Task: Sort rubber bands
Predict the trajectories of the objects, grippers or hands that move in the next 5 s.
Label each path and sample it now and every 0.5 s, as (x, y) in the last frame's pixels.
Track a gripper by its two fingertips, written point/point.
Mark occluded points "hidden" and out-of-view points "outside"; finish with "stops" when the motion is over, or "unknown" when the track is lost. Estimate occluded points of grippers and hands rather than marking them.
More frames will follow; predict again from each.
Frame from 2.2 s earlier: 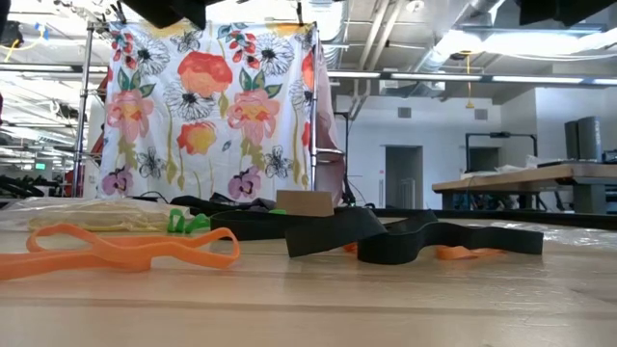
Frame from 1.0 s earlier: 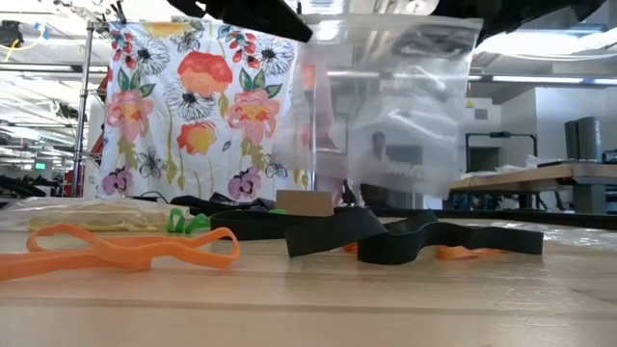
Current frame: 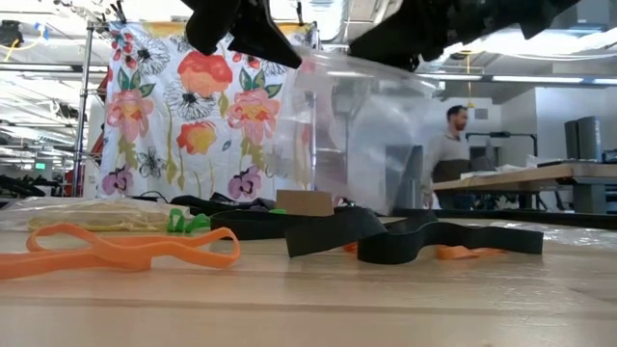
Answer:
clear plastic zip bag: (349, 130) (347, 128) (345, 126) (345, 126) (347, 130) (336, 131) (328, 136) (329, 142) (317, 131) (310, 119) (315, 116)
robot's left gripper: (299, 64)/(299, 64) (299, 64)/(299, 64) (302, 62)/(302, 62) (305, 58)/(305, 58) (312, 48)/(312, 49) (323, 24)/(333, 19) (329, 75)/(337, 73) (310, 84)/(318, 88) (317, 77)/(318, 77) stops
robot's right gripper: (350, 50)/(348, 59) (344, 38)/(342, 46) (348, 54)/(347, 61) (350, 65)/(349, 67) (349, 66)/(349, 66) (348, 77)/(348, 77) (326, 84)/(326, 84) (327, 86)/(327, 86) (323, 77)/(323, 77) (331, 85)/(337, 78) (349, 92)/(357, 81)

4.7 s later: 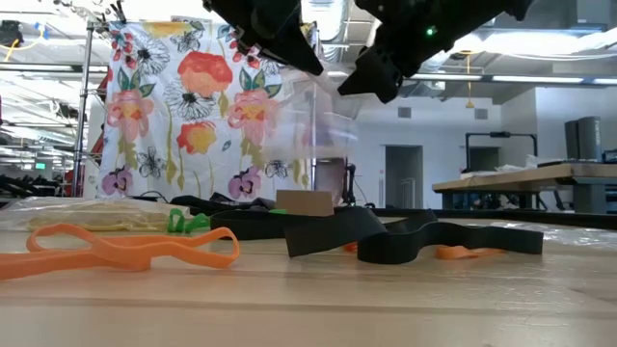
clear plastic zip bag: (310, 116) (318, 116) (321, 116) (311, 103) (324, 93) (314, 94) (315, 101) (321, 110) (335, 122) (352, 136) (370, 150)
robot's left gripper: (319, 71)/(319, 71) (315, 73)/(315, 73) (315, 73)/(315, 73) (315, 74)/(315, 74) (311, 78)/(312, 78) (323, 53)/(324, 53) (331, 46)/(332, 46) (320, 62)/(322, 63) (324, 4)/outside (279, 62)/(279, 66) (262, 104)/(261, 108)
robot's right gripper: (339, 89)/(347, 79) (354, 94)/(362, 83) (361, 92)/(366, 86) (338, 83)/(338, 83) (341, 68)/(341, 68) (348, 80)/(348, 80) (337, 73)/(337, 73) (346, 86)/(346, 86) (371, 117)/(371, 117) (375, 130)/(375, 130) (397, 142)/(397, 142)

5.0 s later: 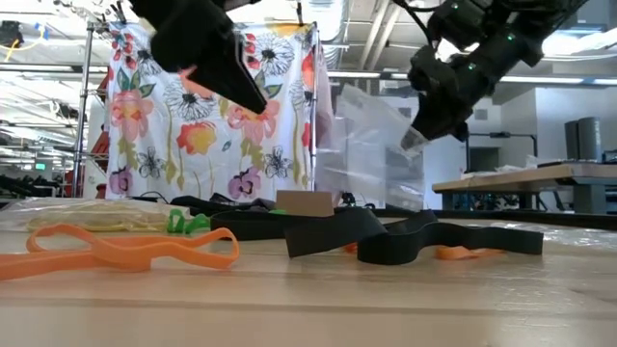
clear plastic zip bag: (370, 150) (366, 145) (363, 140) (359, 135) (339, 143) (319, 150) (300, 154) (288, 143) (289, 146) (290, 148) (317, 146)
orange rubber band: hidden hidden hidden hidden hidden hidden (332, 52) (327, 80) (321, 102) (324, 133) (347, 136)
robot's left gripper: (262, 104)/(261, 108) (277, 170)/(275, 181) (292, 201)/(291, 209) (281, 217)/(280, 225) (300, 157)/(300, 157) outside (343, 34)/(343, 34) (334, 56)/(334, 56) (320, 78)/(320, 78) (317, 75)/(321, 78) (295, 31)/(298, 33)
robot's right gripper: (397, 142)/(397, 142) (394, 135)/(394, 135) (395, 132)/(395, 132) (394, 131)/(394, 131) (395, 132)/(395, 132) (391, 143)/(391, 143) (338, 150)/(338, 150) (326, 129)/(326, 129) (333, 141)/(333, 141) (334, 141)/(334, 141) (378, 160)/(378, 160)

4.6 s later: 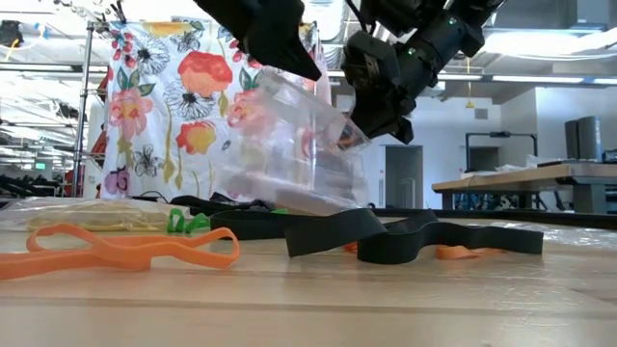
clear plastic zip bag: (290, 148) (324, 145) (357, 142) (366, 130) (361, 116) (357, 116) (357, 116) (355, 134) (353, 164) (333, 161) (312, 157)
orange rubber band: (326, 140) (352, 135) (378, 130) (384, 120) (377, 107) (375, 104) (374, 103) (372, 119) (367, 147) (350, 146) (332, 145)
orange rubber band: hidden hidden hidden hidden hidden hidden hidden hidden (324, 15) (319, 41) (314, 67)
robot's left gripper: (314, 73)/(318, 76) (288, 45)/(289, 47) (293, 82)/(296, 84) (300, 127)/(300, 131) (313, 200)/(312, 207) (304, 219)/(303, 224) (307, 217)/(307, 218) (328, 143)/(328, 143) (341, 6)/(341, 6) (311, 77)/(311, 77) (311, 82)/(311, 82)
robot's right gripper: (336, 144)/(336, 144) (391, 157)/(391, 157) (406, 132)/(406, 132) (392, 114)/(392, 114) (388, 108)/(388, 108) (388, 107)/(388, 107) (387, 107)/(387, 107) (387, 106)/(387, 106) (382, 142)/(382, 142) (340, 139)/(340, 139) (322, 129)/(322, 129)

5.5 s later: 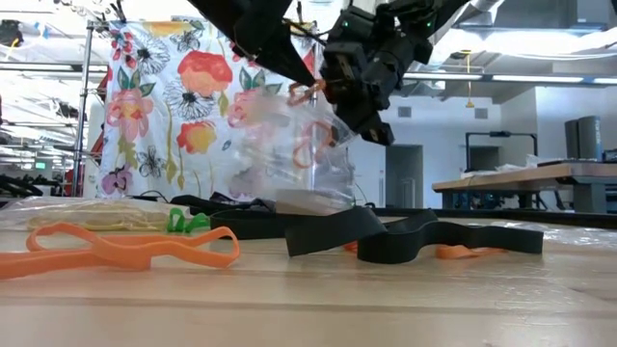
clear plastic zip bag: (292, 154) (287, 149) (289, 150) (302, 156) (309, 157) (316, 158) (328, 155) (344, 147) (340, 144) (327, 142) (322, 141)
orange rubber band: (314, 145) (309, 139) (311, 141) (314, 152) (323, 159) (332, 166) (345, 166) (360, 159) (354, 156) (338, 153) (340, 164)
orange rubber band: (309, 93) (317, 78) (309, 92) (304, 112) (312, 118) (320, 124) (333, 125) (347, 121) (342, 130) (331, 140) (331, 158)
robot's left gripper: (312, 83)/(312, 83) (322, 75)/(322, 75) (322, 80)/(322, 80) (305, 103)/(305, 103) (309, 136)/(309, 136) (311, 115)/(315, 118) (293, 77)/(299, 79) (290, 77)/(295, 80) stops
robot's right gripper: (328, 141)/(328, 141) (326, 138)/(326, 138) (327, 137)/(327, 137) (328, 134)/(328, 134) (324, 132)/(324, 132) (332, 136)/(332, 136) (366, 139)/(366, 139) (374, 129)/(374, 129) (368, 129)/(368, 129) (366, 129)/(366, 129) (361, 126)/(362, 127)

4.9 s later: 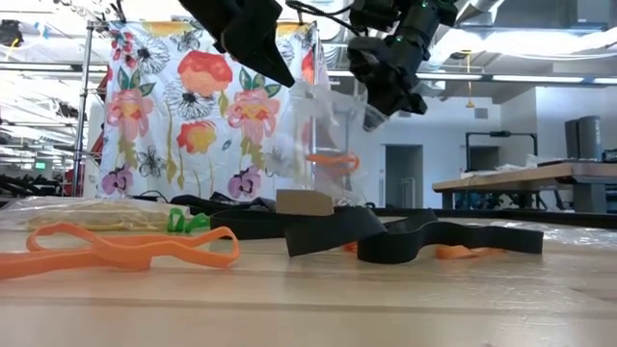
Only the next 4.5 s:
clear plastic zip bag: (322, 142) (322, 137) (314, 130) (322, 136) (327, 138) (329, 138) (325, 138) (316, 133) (312, 130) (323, 137)
orange rubber band: (340, 166) (340, 158) (332, 155) (340, 156) (343, 158) (346, 159) (342, 161) (332, 162) (329, 163) (343, 164)
orange rubber band: (332, 159) (331, 153) (323, 147) (333, 152) (335, 153) (338, 154) (334, 156) (323, 154) (320, 154) (330, 163)
orange rubber band: hidden hidden hidden hidden hidden hidden (300, 116) (329, 52) (339, 53) (343, 70)
robot's left gripper: (286, 80)/(292, 83) (284, 91)/(286, 93) (270, 158)/(268, 157) (263, 197)/(265, 196) (263, 215)/(266, 214) (269, 218)/(269, 218) (285, 129)/(285, 129) (329, 59)/(329, 60) (339, 48)/(339, 48) (339, 75)/(339, 75)
robot's right gripper: (366, 129)/(366, 129) (358, 118)/(358, 118) (359, 116)/(360, 116) (365, 119)/(365, 119) (368, 121)/(368, 122) (372, 122)/(372, 122) (374, 121)/(375, 122) (361, 119)/(362, 120) (364, 122)/(364, 122) (364, 116)/(364, 116)

